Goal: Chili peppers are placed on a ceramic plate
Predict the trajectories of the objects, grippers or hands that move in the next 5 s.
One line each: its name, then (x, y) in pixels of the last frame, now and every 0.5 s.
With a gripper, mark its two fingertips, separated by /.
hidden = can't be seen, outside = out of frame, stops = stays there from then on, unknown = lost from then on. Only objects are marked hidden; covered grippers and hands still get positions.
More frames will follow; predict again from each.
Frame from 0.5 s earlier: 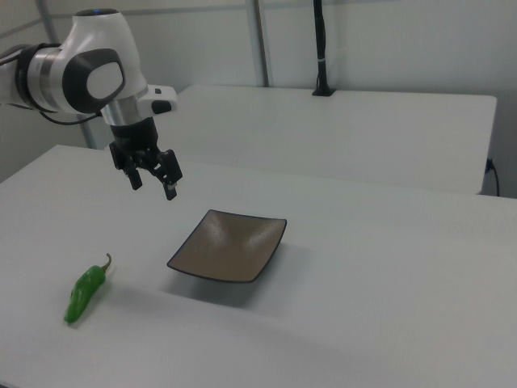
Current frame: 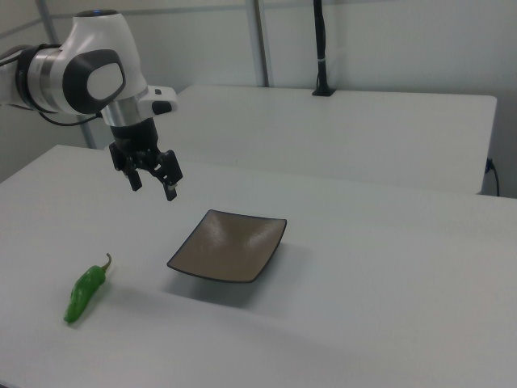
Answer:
green chili pepper: (85, 291) (85, 291) (85, 291) (85, 291) (84, 292) (84, 292) (85, 287) (89, 268) (122, 255) (158, 242) (194, 230)
gripper: (173, 198)/(141, 189) (168, 204)/(136, 196) (146, 230)/(114, 222) (115, 249)/(82, 240) (108, 279)/(75, 271) (104, 292)/(80, 285) (100, 288)/(87, 285) (105, 267)/(93, 264) (130, 220)/(118, 216) (167, 211)/(154, 208) (212, 219)/(199, 217)

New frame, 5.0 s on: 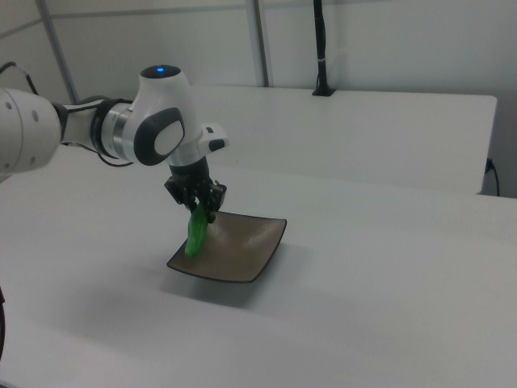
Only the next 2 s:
green chili pepper: (197, 229) (203, 234) (210, 239) (216, 244) (216, 244)
gripper: (214, 221)/(200, 218) (233, 208)/(199, 202) (225, 207)/(194, 197) (188, 203)/(157, 193) (152, 186)/(121, 177)

